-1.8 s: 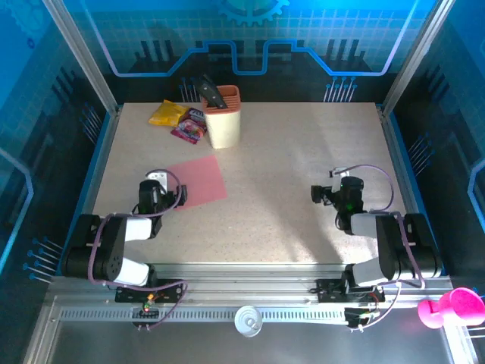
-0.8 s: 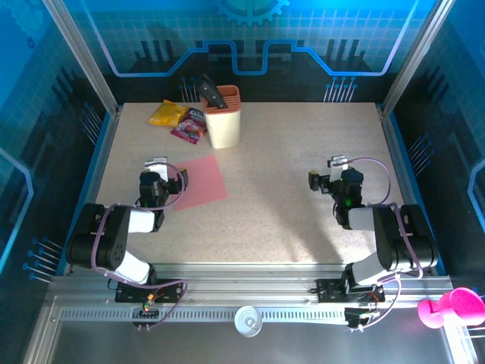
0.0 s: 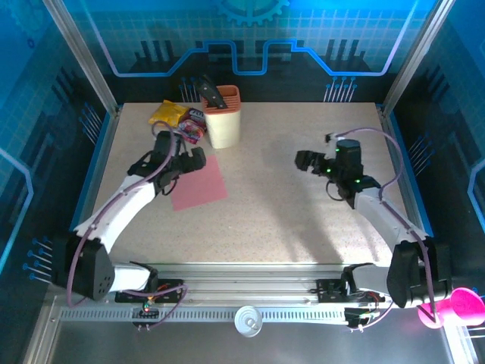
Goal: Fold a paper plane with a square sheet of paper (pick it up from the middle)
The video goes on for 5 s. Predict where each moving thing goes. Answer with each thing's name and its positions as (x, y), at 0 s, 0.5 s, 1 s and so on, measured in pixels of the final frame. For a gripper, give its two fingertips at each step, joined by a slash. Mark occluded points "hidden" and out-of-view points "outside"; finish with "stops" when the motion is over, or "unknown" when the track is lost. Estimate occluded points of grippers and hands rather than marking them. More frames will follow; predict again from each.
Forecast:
pink square paper sheet: (195, 182) (195, 182) (195, 182) (195, 182) (196, 181) (200, 181) (204, 182) (205, 182) (213, 195) (215, 205) (216, 212)
robot's left gripper: (171, 163)/(197, 156) (184, 181)/(208, 175) (184, 180)/(206, 174) (184, 183)/(205, 178) (184, 187)/(204, 183) (188, 186)/(199, 184) (194, 185)/(210, 182) (196, 181)/(215, 177) (202, 195)/(222, 193) (208, 207)/(230, 207) (208, 204)/(234, 201)
robot's right gripper: (300, 155)/(323, 159) (270, 186)/(295, 183) (271, 189)/(296, 187) (271, 190)/(295, 188) (272, 190)/(297, 189) (275, 187)/(300, 186) (276, 187)/(301, 187) (277, 188)/(302, 188) (280, 190)/(306, 190) (285, 193)/(312, 192) (282, 197)/(308, 196)

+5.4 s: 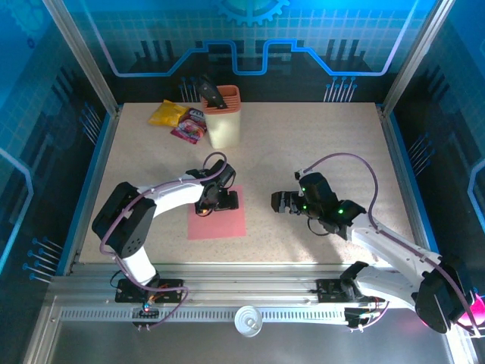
pink square paper sheet: (216, 212) (216, 212) (216, 212) (216, 212) (217, 211) (227, 211) (233, 212) (234, 212) (233, 211) (238, 211) (264, 209)
robot's left gripper: (207, 208)/(231, 205) (205, 210)/(229, 207) (204, 212)/(227, 211) (203, 214)/(225, 213) (206, 213)/(223, 212) (206, 206)/(228, 206) (219, 203)/(242, 205) (223, 206)/(245, 209) (226, 207)/(244, 210) (234, 196)/(242, 197) (256, 205)/(264, 204)

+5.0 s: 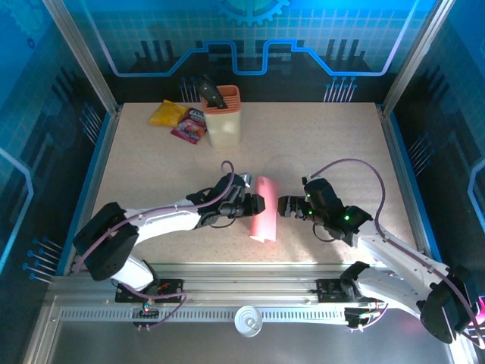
pink square paper sheet: (264, 209) (261, 211) (250, 212) stops
robot's left gripper: (255, 206)/(263, 204) (248, 208)/(259, 206) (232, 207)/(247, 206) (226, 204)/(242, 204) (225, 208)/(241, 210) (224, 210)/(240, 211) (223, 210)/(239, 210) (226, 209)/(242, 208) (227, 209)/(243, 209) (227, 209)/(245, 210) (226, 206)/(244, 206)
robot's right gripper: (283, 202)/(308, 202) (286, 203)/(310, 206) (277, 203)/(298, 208) (268, 204)/(287, 208) (269, 201)/(284, 205) (267, 204)/(282, 209) (265, 205)/(276, 209) (268, 202)/(269, 202) stops

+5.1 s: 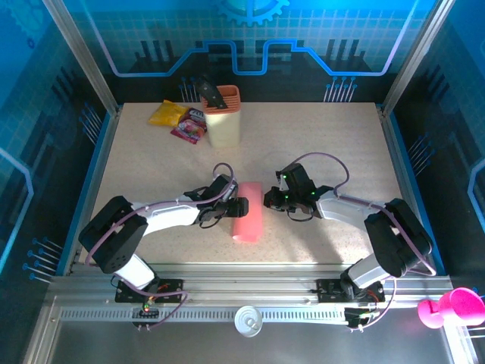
robot's left gripper: (226, 206)/(243, 206) (226, 205)/(243, 206) (226, 206)/(243, 208) (225, 207)/(242, 210) (225, 208)/(242, 211) (225, 208)/(242, 211) (224, 203)/(243, 205) (239, 201)/(249, 202) (243, 205)/(246, 205) (237, 211)/(239, 211) (236, 211)/(238, 211)
robot's right gripper: (265, 202)/(265, 202) (264, 201)/(264, 201) (262, 203)/(263, 203) (257, 208)/(257, 208) (256, 211)/(256, 211) (256, 214)/(256, 214) (256, 214)/(256, 214) (255, 213)/(255, 213) (254, 213)/(254, 213) (253, 212)/(253, 212) (256, 210)/(257, 210)

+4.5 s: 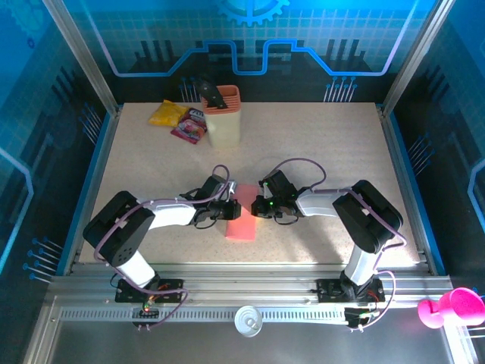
robot's left gripper: (237, 211)/(239, 211) (236, 211)/(238, 211) (233, 213)/(235, 213) (233, 213)/(235, 213) (231, 213)/(236, 213) (235, 214)/(237, 214) (230, 228)/(232, 228) (230, 223)/(232, 223) (230, 233)/(231, 233) (232, 186)/(234, 186) (228, 198)/(229, 198)
robot's right gripper: (253, 212)/(253, 212) (257, 210)/(257, 210) (260, 198)/(260, 198) (247, 204)/(247, 204) (245, 211)/(245, 211) stops

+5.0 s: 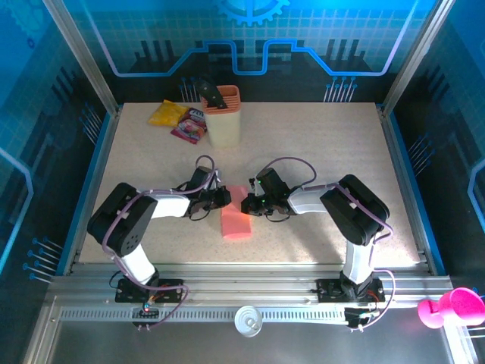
robot's left gripper: (228, 198)/(229, 198) (227, 191)/(230, 190) (228, 188)/(228, 188) (226, 188)/(226, 188) (232, 198)/(232, 198) (229, 219)/(229, 219) (229, 226)/(229, 226) (227, 225)/(229, 225) (228, 182)/(229, 182) (229, 189)/(230, 189) (227, 192)/(227, 192)

